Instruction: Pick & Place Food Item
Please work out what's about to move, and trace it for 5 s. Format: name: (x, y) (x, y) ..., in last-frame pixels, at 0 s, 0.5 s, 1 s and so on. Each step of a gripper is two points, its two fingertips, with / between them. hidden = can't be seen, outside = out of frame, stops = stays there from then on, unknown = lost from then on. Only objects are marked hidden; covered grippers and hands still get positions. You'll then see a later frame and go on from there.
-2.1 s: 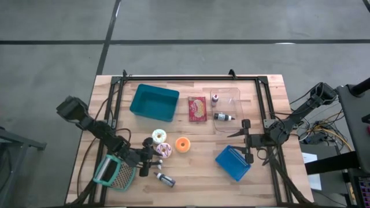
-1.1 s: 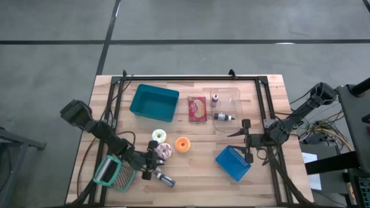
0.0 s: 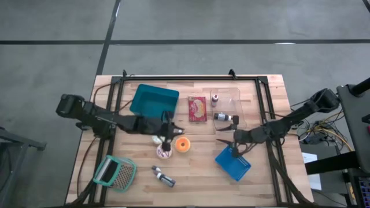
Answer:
small dark bottle with white cap: (177, 131) (192, 119) (208, 115) (217, 116) (218, 117) (218, 117) (218, 117) (218, 117) (218, 117) stops
robot's left gripper: (185, 130)/(184, 133) (199, 117)/(198, 120) (218, 116)/(217, 119) (223, 117)/(223, 119) (221, 118)/(220, 120) stops
robot's right gripper: (216, 139)/(216, 131) (211, 133)/(212, 125) (223, 131)/(224, 123) (225, 129)/(226, 121) (225, 128)/(227, 120) (225, 125)/(227, 118) (220, 119)/(222, 112) (216, 120)/(218, 114) (216, 120)/(217, 117) (217, 119)/(217, 119) (219, 119)/(219, 119)

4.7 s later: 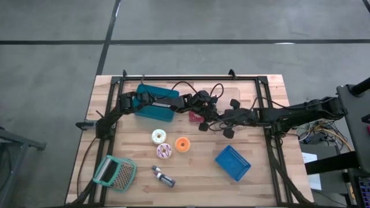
robot's left gripper: (221, 119)/(220, 121) (221, 118)/(219, 123) (222, 115)/(220, 120) (220, 111)/(219, 116) (189, 113)/(188, 119) (165, 121)/(164, 127) (161, 127)/(159, 134) (159, 128)/(158, 135) (159, 129)/(157, 136) (156, 132)/(155, 139) (156, 134)/(155, 141)
robot's right gripper: (217, 119)/(217, 119) (220, 119)/(220, 119) (221, 114)/(221, 114) (224, 112)/(224, 112) (224, 122)/(224, 121) (223, 124)/(223, 117) (224, 129)/(224, 118) (228, 128)/(228, 117) stops

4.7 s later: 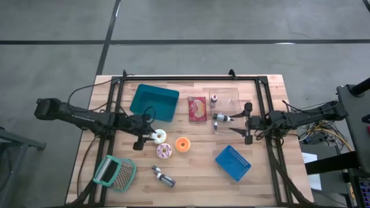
white sprinkled donut: (159, 136) (159, 136) (159, 136) (159, 134) (162, 128) (174, 132) (178, 135) stops
robot's left gripper: (156, 133)/(154, 140) (157, 135)/(155, 141) (158, 137)/(155, 143) (156, 134)/(156, 136) (161, 131)/(160, 131) (173, 136)/(173, 136) (176, 139)/(176, 139) stops
robot's right gripper: (229, 128)/(229, 118) (229, 128)/(229, 118) (228, 128)/(228, 118) (228, 128)/(228, 118) (226, 130)/(226, 120) (218, 132)/(218, 122) (203, 138)/(202, 128) (191, 142)/(189, 134) (188, 141)/(187, 133) (185, 141)/(183, 132) (183, 139)/(181, 132)

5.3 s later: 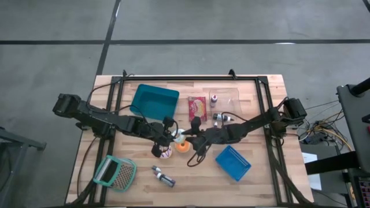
white sprinkled donut: (179, 136) (179, 136) (179, 137) (179, 137) (180, 137) (187, 138) (198, 139) (209, 140) (222, 147) (229, 154) (232, 159)
robot's left gripper: (177, 139)/(177, 140) (177, 139)/(177, 139) (177, 140)/(177, 140) (177, 140)/(177, 140) (180, 135)/(177, 143) (176, 131)/(173, 140) (168, 130)/(166, 139) stops
robot's right gripper: (183, 138)/(182, 134) (183, 137)/(182, 137) (183, 137)/(182, 137) (183, 137)/(182, 137) (183, 137)/(183, 137) (183, 136)/(183, 136) (191, 139)/(191, 139) (212, 141)/(212, 141) (226, 146)/(226, 146) (233, 156)/(233, 156) (234, 157)/(234, 157)

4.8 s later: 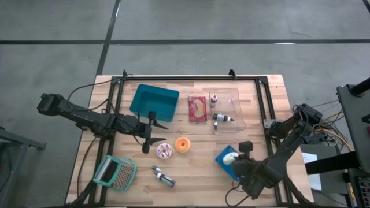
white sprinkled donut: (231, 158) (233, 160) (235, 162) (234, 161) (233, 159) (231, 153) (229, 147) (228, 146) (229, 147) stops
blue plastic basket: (233, 163) (234, 162) (234, 162) (232, 160) (231, 159) (231, 155) (232, 151) stops
robot's right gripper: (234, 158)/(234, 158) (235, 158)/(235, 157) (238, 162)/(237, 161) (237, 162)/(237, 159) (235, 159)/(235, 158) (231, 150)/(231, 150) (229, 145)/(229, 145) (233, 152)/(233, 149) (232, 157)/(232, 151) (228, 156)/(227, 149) (207, 152)/(206, 145)

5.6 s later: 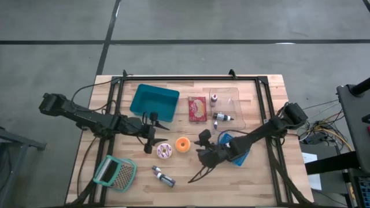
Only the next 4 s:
robot's right gripper: (196, 149)/(195, 142) (192, 149)/(189, 143) (189, 152)/(186, 146) (188, 152)/(185, 146) (188, 152)/(185, 146) (188, 151)/(185, 145) (187, 150)/(184, 145) (186, 148)/(185, 146) (184, 149)/(184, 149)

